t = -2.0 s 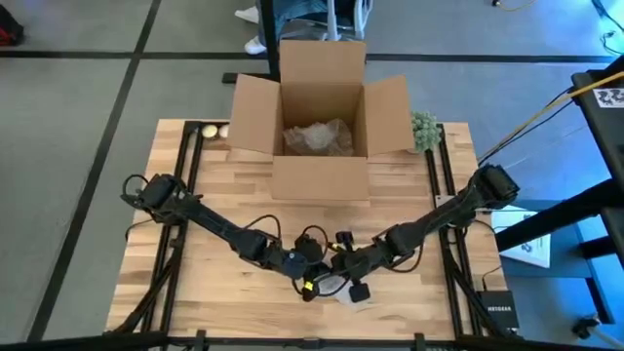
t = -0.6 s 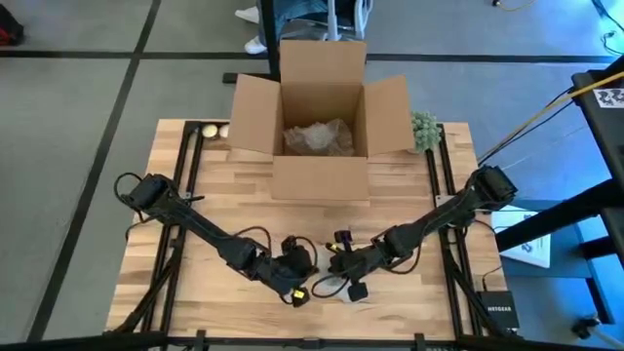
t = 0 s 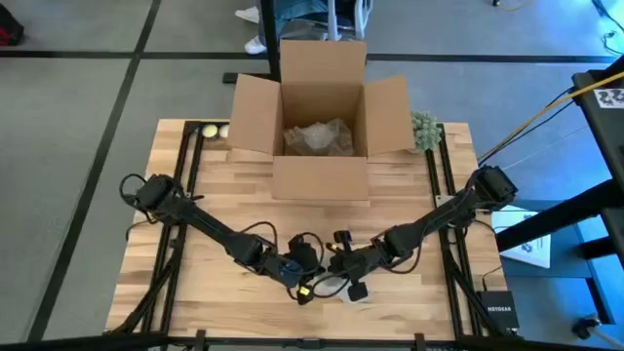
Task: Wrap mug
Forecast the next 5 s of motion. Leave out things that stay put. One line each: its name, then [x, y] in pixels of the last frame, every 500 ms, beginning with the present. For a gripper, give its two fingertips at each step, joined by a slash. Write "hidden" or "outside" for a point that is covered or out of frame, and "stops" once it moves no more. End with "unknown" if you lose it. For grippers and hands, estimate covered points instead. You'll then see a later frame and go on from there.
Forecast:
left gripper: [325, 272]/[322, 267] [325, 271]/[322, 267] [327, 271]/[324, 267] [330, 267]/[327, 263] [332, 270]/[330, 263] [333, 275]/[333, 263] stops
right gripper: [329, 271]/[327, 267] [342, 271]/[338, 258] [347, 273]/[346, 265] [343, 277]/[342, 273] [341, 276]/[340, 272] [340, 273]/[339, 270] [338, 272]/[337, 268] [334, 273]/[333, 269] stops

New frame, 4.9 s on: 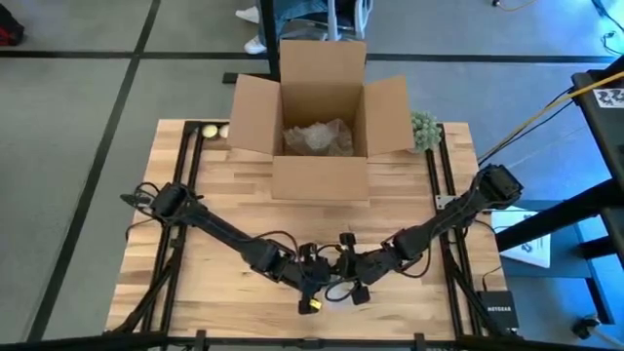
left gripper: [331, 281]/[333, 267] [331, 280]/[332, 266] [329, 280]/[332, 269] [329, 282]/[333, 274] [329, 280]/[332, 270] [329, 278]/[331, 269] [329, 277]/[330, 267] [328, 275]/[329, 266] [325, 273]/[324, 266] [321, 271]/[320, 265] [319, 271]/[317, 266]

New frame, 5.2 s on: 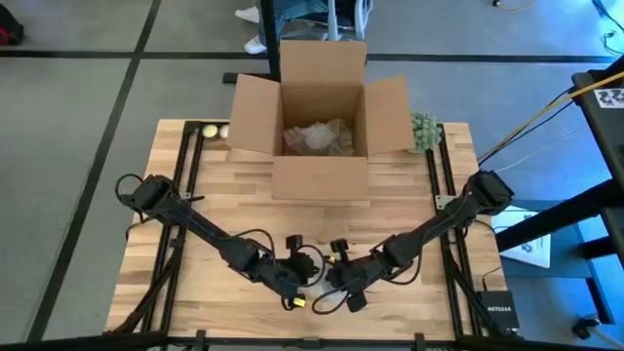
bubble-wrapped mug: [327, 283] [325, 279] [333, 293] [335, 294] [337, 295] [338, 295] [337, 293] [338, 274] [338, 267] stops
left gripper: [319, 272]/[317, 267] [314, 274]/[312, 269] [314, 273]/[312, 268] [317, 288]/[314, 281] [320, 302]/[316, 293] [322, 312]/[318, 303] [321, 313]/[318, 306] [322, 300]/[319, 295] [315, 291]/[313, 287] [319, 279]/[316, 275] [326, 269]/[323, 265]
right gripper: [327, 280]/[325, 276] [319, 266]/[317, 262] [322, 274]/[319, 263] [329, 277]/[326, 267] [336, 280]/[334, 271] [344, 282]/[341, 273] [340, 283]/[337, 272] [341, 275]/[339, 269] [338, 275]/[336, 270] [342, 274]/[339, 267] [348, 272]/[344, 262]

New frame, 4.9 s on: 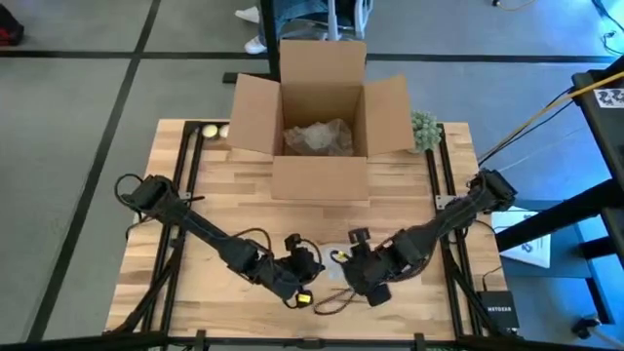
left gripper: [325, 269]/[322, 265] [330, 268]/[328, 264] [335, 266]/[333, 262] stops
right gripper: [346, 272]/[342, 262] [355, 271]/[349, 262] [364, 270]/[356, 261] [348, 261]/[344, 256] [345, 258]/[342, 254] [344, 260]/[341, 256] [342, 262]/[339, 258] [347, 265]/[344, 259] [349, 264]/[346, 258] [338, 260]/[336, 256] [336, 261]/[335, 257]

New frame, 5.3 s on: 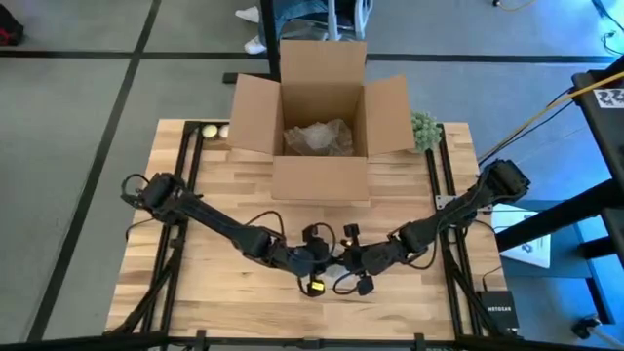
right gripper: [335, 261]/[334, 257] [337, 262]/[335, 258] [345, 265]/[342, 260] [354, 268]/[350, 261] [343, 265]/[341, 259] [337, 263]/[335, 258] [337, 261]/[335, 257] [346, 262]/[344, 257] [374, 265]/[371, 261] [346, 262]/[346, 259] [339, 263]/[338, 260]

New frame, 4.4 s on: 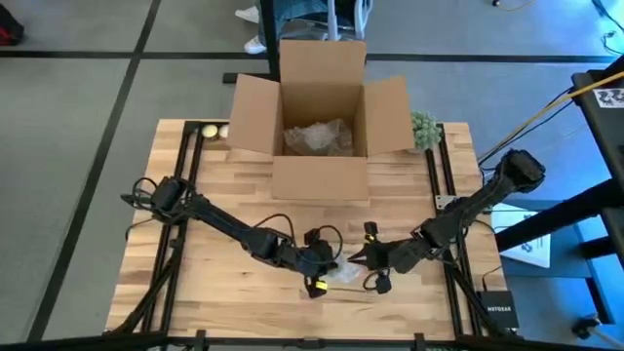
right gripper: [348, 261]/[348, 258] [340, 263]/[340, 260] [336, 264]/[335, 260] [337, 264]/[336, 260] [349, 265]/[345, 254] [338, 267]/[335, 257] [335, 265]/[333, 259] [339, 262]/[337, 258] [364, 259]/[361, 253] [361, 259]/[357, 253] [348, 261]/[346, 256]

